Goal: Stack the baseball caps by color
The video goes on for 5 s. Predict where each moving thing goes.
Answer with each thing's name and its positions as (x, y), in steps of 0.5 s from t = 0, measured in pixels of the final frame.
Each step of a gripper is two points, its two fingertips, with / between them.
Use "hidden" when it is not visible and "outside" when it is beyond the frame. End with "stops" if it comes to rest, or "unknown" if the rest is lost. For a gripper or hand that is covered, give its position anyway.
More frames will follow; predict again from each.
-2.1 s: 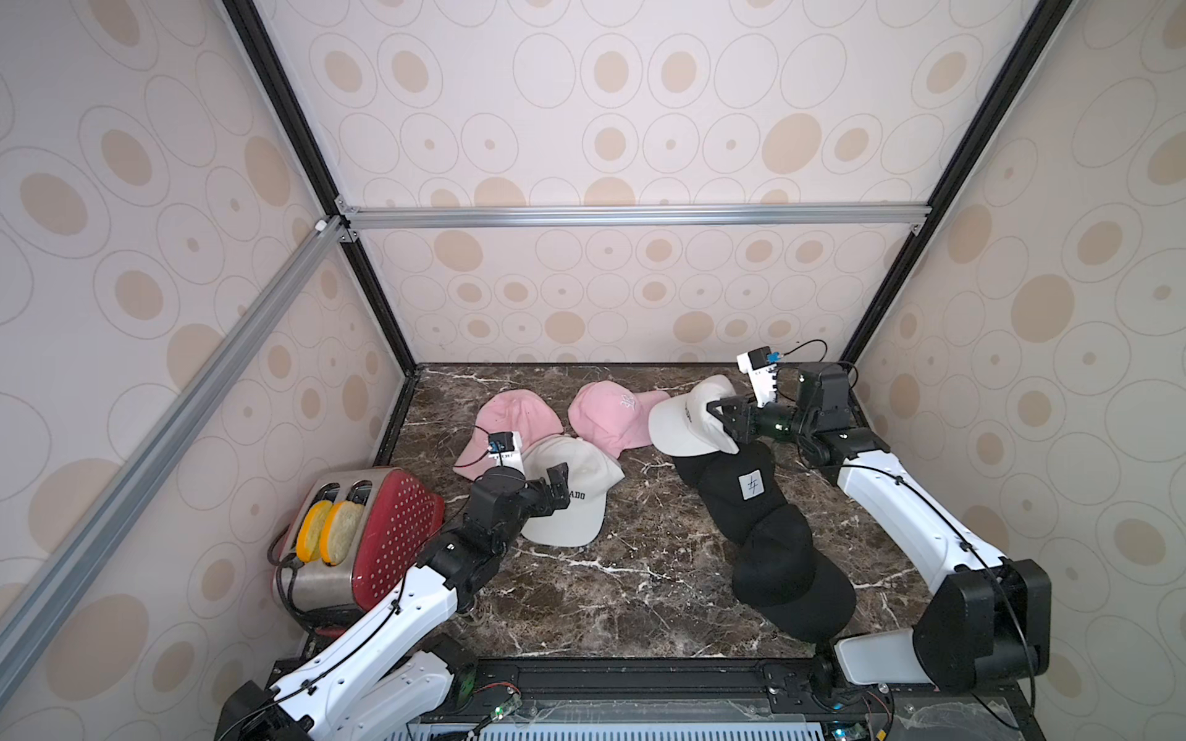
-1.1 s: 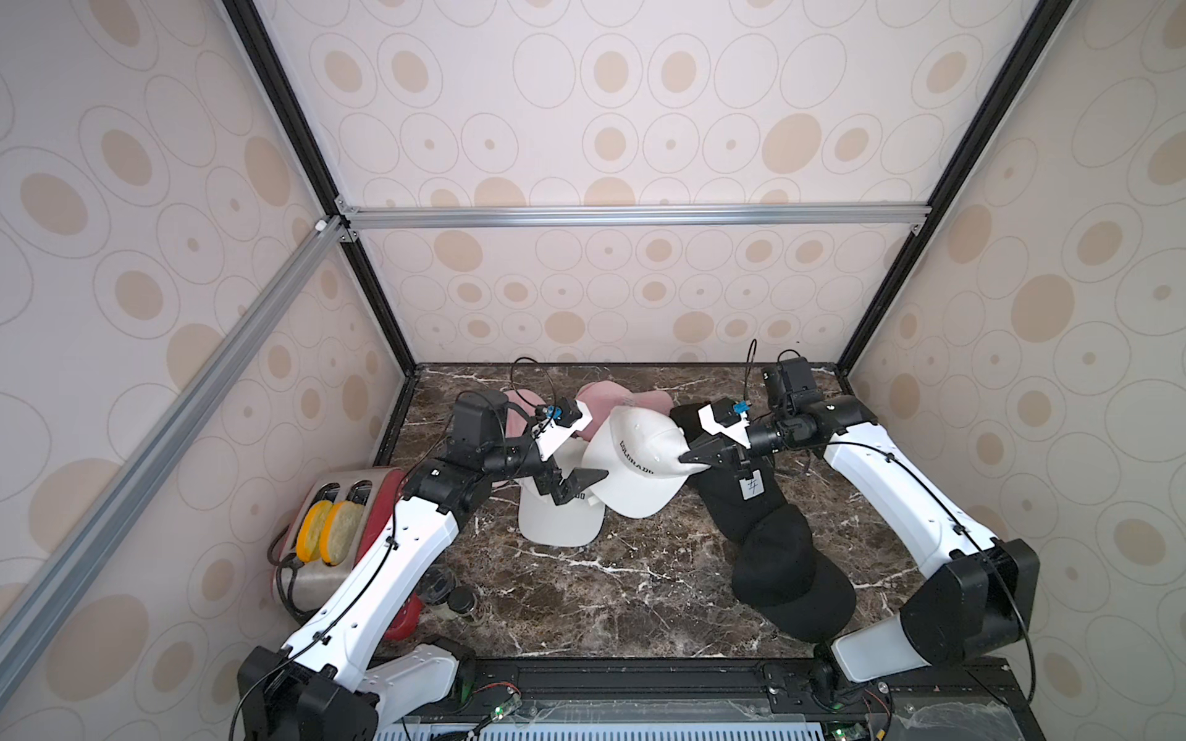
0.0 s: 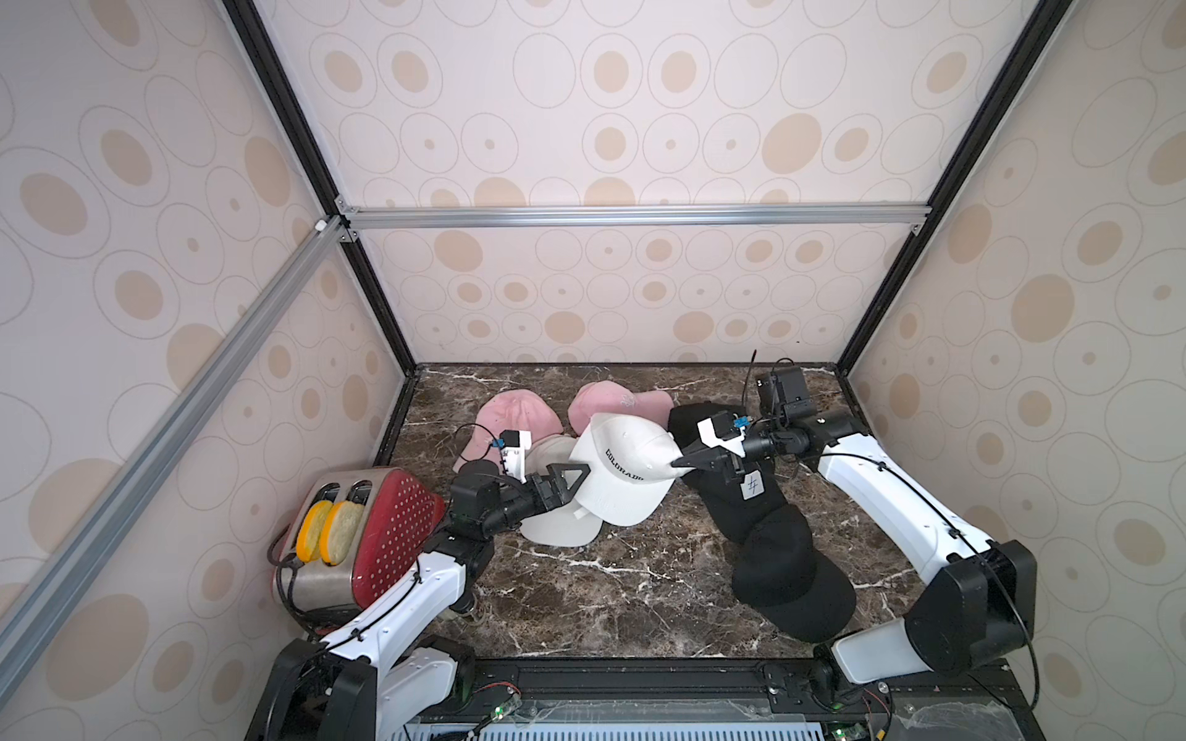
white Colorado cap: (623, 467) (619, 463) (608, 446) (600, 426) (600, 428) (602, 431) (605, 435) (596, 442) (584, 451) (575, 459) (573, 469)
robot's left gripper: (563, 478)/(587, 469) (577, 471)/(585, 468) (573, 459)/(574, 459) (563, 441)/(563, 440) (557, 443)/(557, 443) (568, 446)/(568, 445) (570, 451)/(571, 451) (571, 454)/(571, 454) (565, 463)/(566, 462) (544, 484)/(545, 483) (545, 495)/(546, 494)
robot's right gripper: (672, 462)/(671, 460) (669, 461)/(669, 458) (668, 447)/(682, 415) (674, 441)/(703, 406) (651, 418)/(664, 390) (639, 433)/(647, 415) (634, 421)/(638, 402) (633, 420)/(634, 407) (622, 407)/(622, 405) (589, 413)/(590, 412) (581, 422)/(582, 421)

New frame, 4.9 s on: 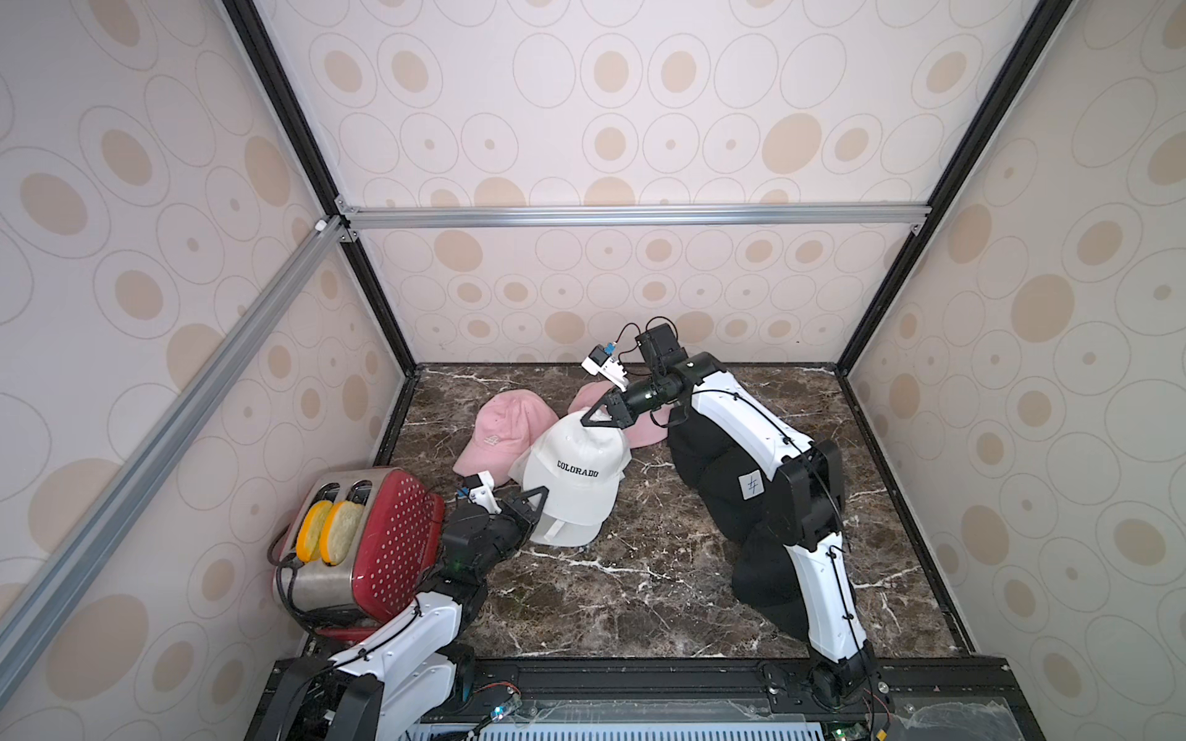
white Colorado cap: (574, 467) (569, 478) stops
robot's left gripper: (547, 493)/(547, 492) (539, 508)/(540, 507) (541, 517)/(541, 516) (537, 525)/(540, 521) (522, 552)/(543, 531) (527, 523)/(556, 501) (531, 502)/(560, 480) (527, 509)/(557, 486) (512, 501)/(546, 480) (494, 496)/(526, 473) (464, 500)/(499, 469)
robot's right gripper: (583, 421)/(584, 420) (574, 431)/(575, 430) (573, 440)/(575, 439) (573, 449)/(574, 448) (570, 436)/(576, 433) (579, 429)/(604, 414) (618, 423)/(651, 410) (624, 426)/(658, 415) (615, 431)/(641, 417) (609, 443)/(631, 426) (608, 454)/(620, 440)

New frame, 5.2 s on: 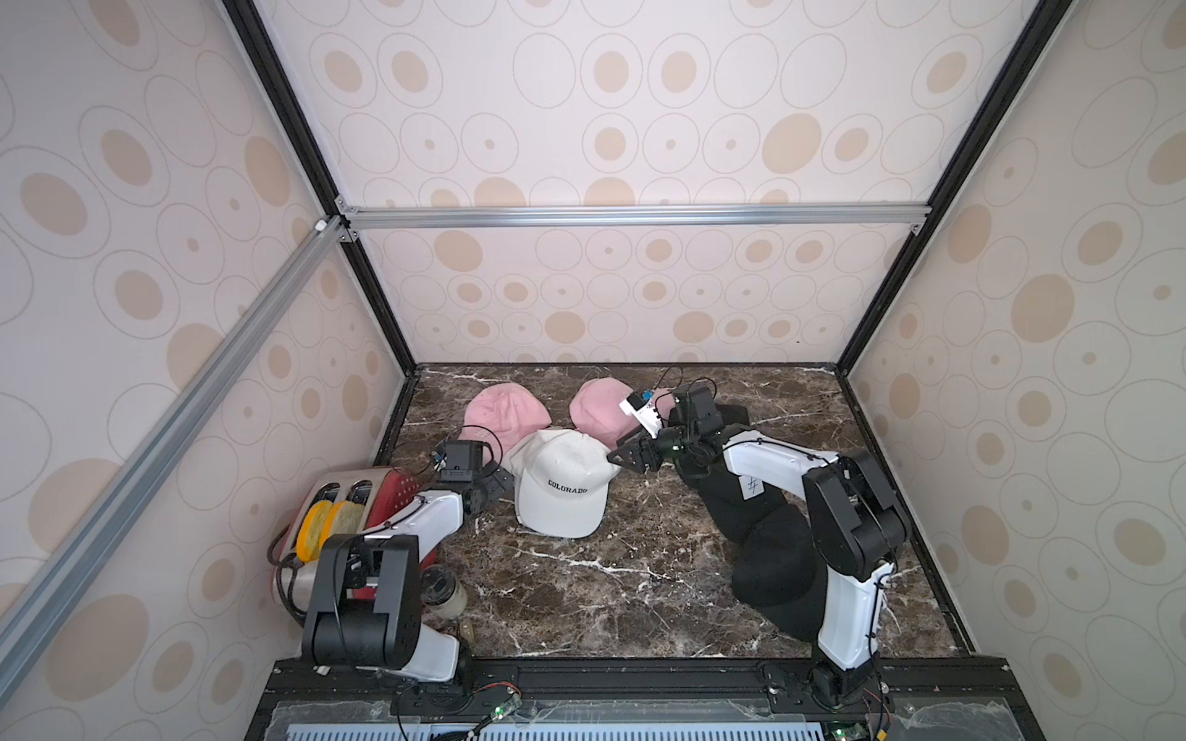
robot's left gripper: (465, 509)/(501, 479) (476, 505)/(514, 481) (477, 504)/(516, 482) (491, 500)/(528, 480) (480, 501)/(521, 480) (472, 494)/(513, 471) (477, 489)/(518, 465) (482, 487)/(522, 463) (518, 476)/(562, 463) (552, 469)/(595, 466) (555, 467)/(598, 467)
robot's right gripper: (608, 458)/(617, 444) (601, 459)/(605, 452) (588, 450)/(589, 449) (598, 468)/(599, 467) (604, 466)/(605, 465) (593, 457)/(594, 456) (586, 459)/(589, 457) (601, 453)/(616, 441) (685, 438)/(726, 430) (752, 467)/(799, 473) (742, 463)/(774, 467)

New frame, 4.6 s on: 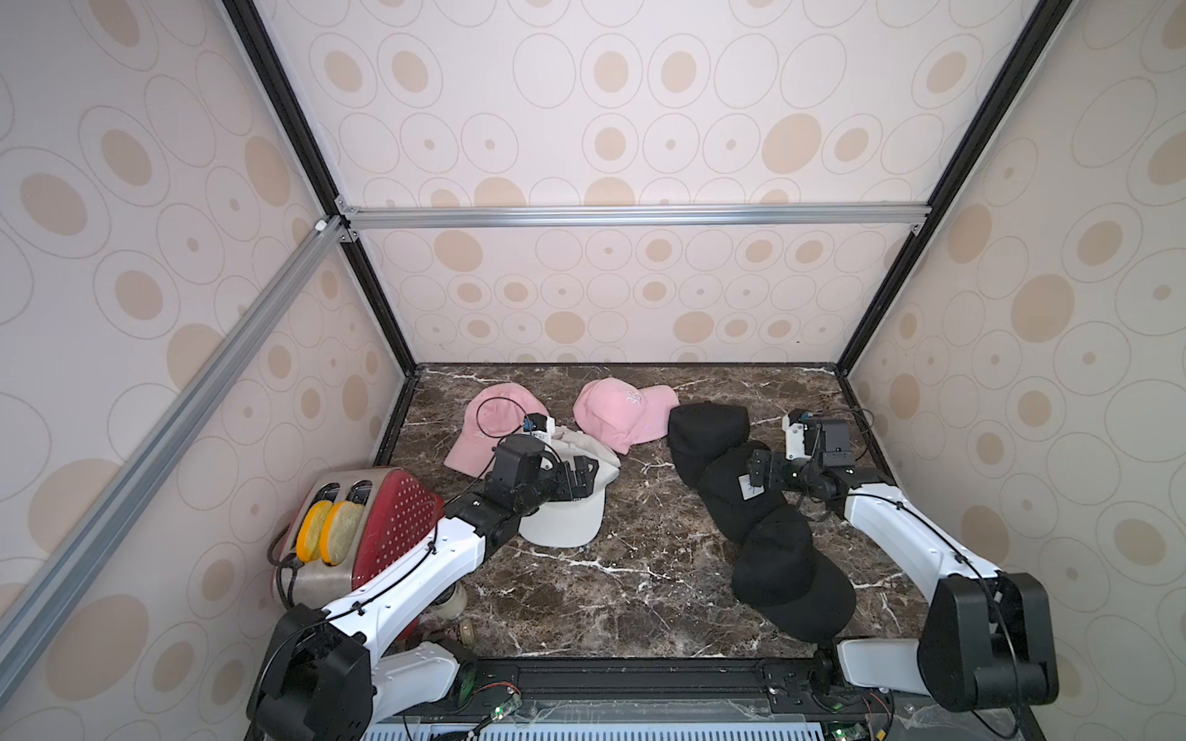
black cap with white patch: (741, 489) (741, 489) (741, 489) (737, 489) (723, 492) (702, 496) (694, 497) (688, 498) stops
robot's left gripper: (554, 467)/(597, 465) (555, 467)/(598, 467) (556, 468)/(599, 468) (556, 469)/(599, 470) (557, 471)/(600, 472) (560, 473)/(602, 475) (562, 474)/(604, 476) (569, 474)/(611, 478) (600, 470)/(642, 482) (610, 471)/(652, 483) (610, 470)/(652, 481)
robot's right gripper: (749, 465)/(795, 471) (745, 464)/(775, 468) (754, 465)/(756, 465) (746, 468)/(788, 478) (713, 474)/(749, 484) (691, 476)/(728, 488) (697, 493)/(736, 498) (680, 507)/(716, 509) (676, 508)/(714, 506) (687, 514)/(728, 511) (680, 517)/(720, 514)

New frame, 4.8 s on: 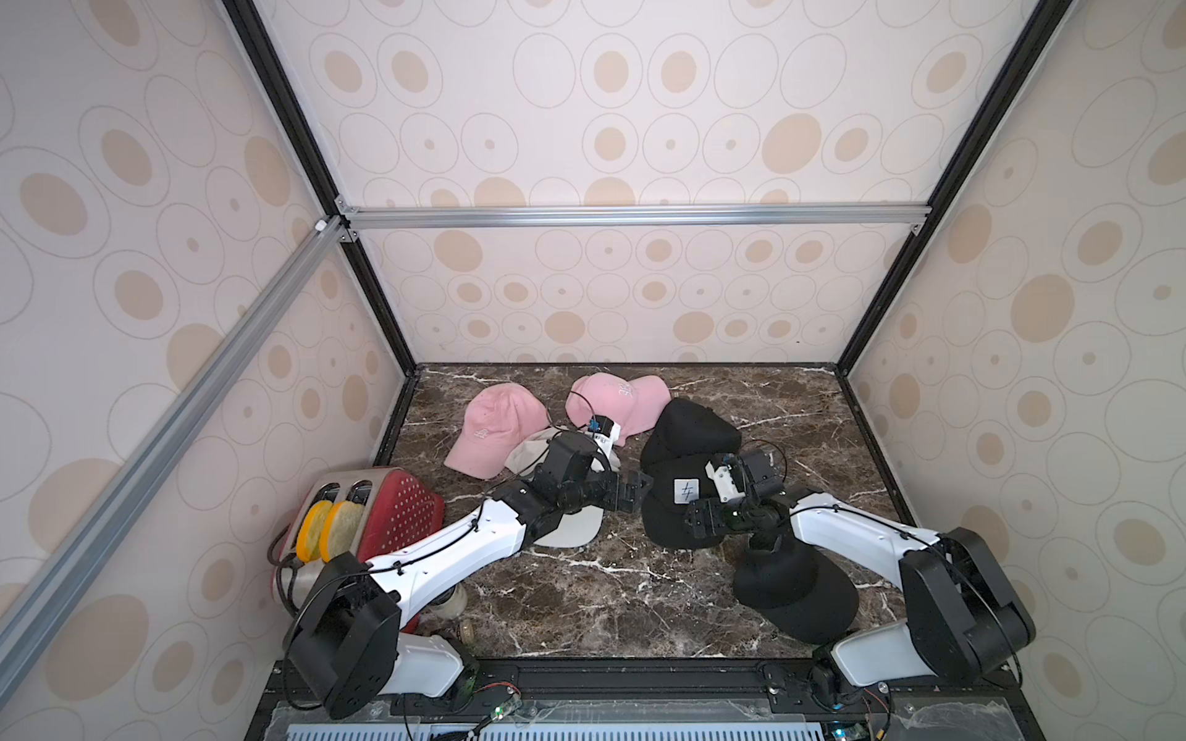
robot's left gripper: (610, 472)/(652, 483) (610, 470)/(651, 481) (610, 470)/(652, 482) (611, 472)/(653, 484) (608, 477)/(649, 489) (606, 478)/(648, 491) (608, 477)/(649, 490) (608, 478)/(649, 490) (609, 478)/(650, 492) (673, 509)/(710, 540) (668, 536)/(702, 569)
robot's right gripper: (685, 522)/(725, 519) (674, 516)/(713, 513) (697, 480)/(739, 480) (724, 422)/(760, 422) (719, 414)/(746, 402) (706, 409)/(726, 401) (698, 418)/(715, 415) (701, 417)/(702, 417) (705, 396)/(717, 393) (715, 422)/(740, 424) (706, 417)/(724, 424)

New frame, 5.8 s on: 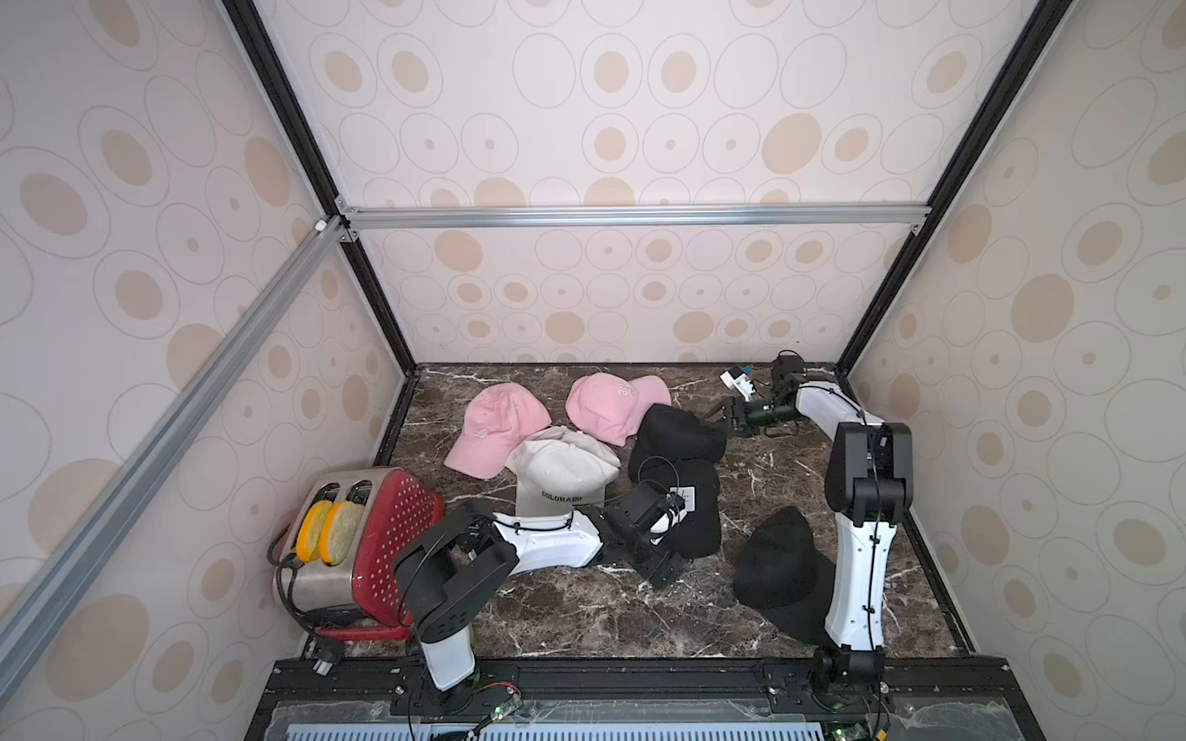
plain black cap: (674, 445) (672, 443) (702, 419) (739, 407) (753, 413) (747, 433) (728, 462) (698, 487) (692, 505) (696, 517) (700, 521)
robot's left gripper: (645, 541)/(679, 572) (639, 537)/(673, 566) (642, 534)/(677, 563) (647, 528)/(683, 555) (648, 522)/(685, 546) (659, 506)/(696, 535) (628, 454)/(650, 501) (644, 435)/(646, 490) (654, 431)/(643, 488) (663, 465)/(643, 514) (664, 472)/(650, 501)
robot's right gripper: (700, 422)/(711, 429) (705, 429)/(705, 429) (725, 395)/(726, 396) (754, 370)/(755, 370) (762, 377)/(764, 377) (764, 394)/(765, 394) (722, 427)/(723, 425) (706, 450)/(706, 448) (701, 484)/(701, 482) stops

